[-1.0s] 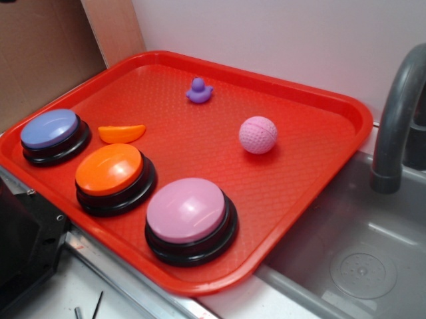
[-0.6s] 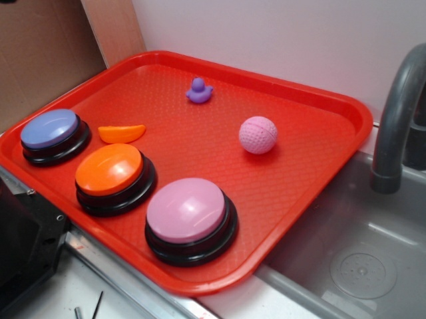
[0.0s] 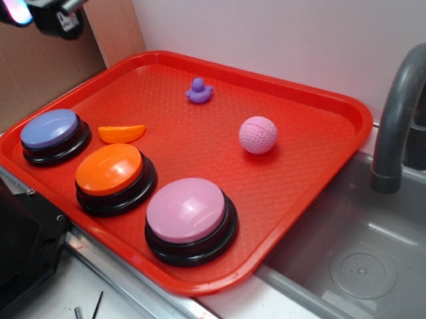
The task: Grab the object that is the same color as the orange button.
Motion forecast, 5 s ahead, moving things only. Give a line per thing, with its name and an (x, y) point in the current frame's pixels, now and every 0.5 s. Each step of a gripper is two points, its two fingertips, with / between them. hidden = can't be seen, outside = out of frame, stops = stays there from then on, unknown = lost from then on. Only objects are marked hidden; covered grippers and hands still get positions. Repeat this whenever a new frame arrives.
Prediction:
orange toy fruit slice: (121, 134) (121, 134) (121, 134) (121, 134) (120, 135) (119, 135) (117, 135) (115, 136) (114, 104) (109, 42) (96, 9)
robot's right gripper: (34, 27)/(75, 37) (82, 62)/(114, 71) (107, 89)/(136, 102) (113, 108)/(141, 123) (117, 123)/(142, 140) (123, 128)/(147, 145) (129, 132)/(143, 142) (130, 131)/(144, 142) (132, 97)/(149, 104) (123, 33)/(146, 36) outside

